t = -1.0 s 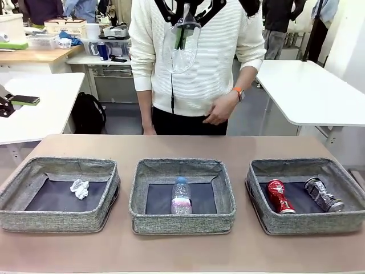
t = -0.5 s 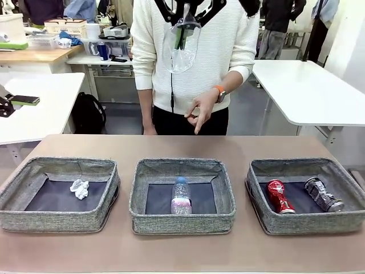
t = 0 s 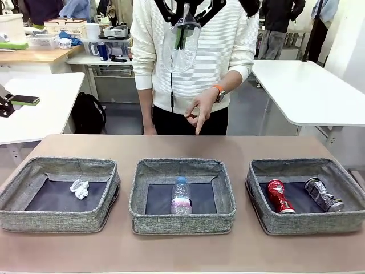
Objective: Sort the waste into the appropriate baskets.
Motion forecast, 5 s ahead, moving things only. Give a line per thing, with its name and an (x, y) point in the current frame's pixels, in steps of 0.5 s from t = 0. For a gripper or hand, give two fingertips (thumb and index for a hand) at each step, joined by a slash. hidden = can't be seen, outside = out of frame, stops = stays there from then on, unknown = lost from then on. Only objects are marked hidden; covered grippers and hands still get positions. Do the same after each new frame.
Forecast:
clear plastic cup: (181, 46) (191, 66) (191, 103) (190, 140) (196, 170) (203, 186) (202, 191) stops
hand on the left: (158, 146)/(153, 155) (158, 146)/(153, 155) (158, 145)/(153, 155) (157, 145)/(153, 155) (157, 145)/(152, 155) (156, 145)/(152, 155) (152, 144)/(147, 154) (144, 144)/(140, 154) (139, 145)/(136, 155) stops
hand on the right: (185, 116)/(197, 134) (186, 115)/(197, 134) (185, 116)/(197, 134) (185, 116)/(196, 134) (185, 116)/(195, 134) (185, 116)/(195, 134) (190, 118)/(197, 133) (201, 129)/(206, 141) (209, 145)/(212, 155) (207, 146)/(210, 157) (205, 147)/(208, 157)
robot's right gripper: (180, 47)/(179, 47) (191, 72)/(190, 72) (186, 154)/(185, 154) (186, 161)/(185, 161) (199, 155)/(175, 160) (200, 155)/(175, 161) (201, 151)/(170, 155) (217, 114)/(190, 86) (268, 120)/(258, 80) (298, 116)/(292, 76) (294, 117)/(286, 78)

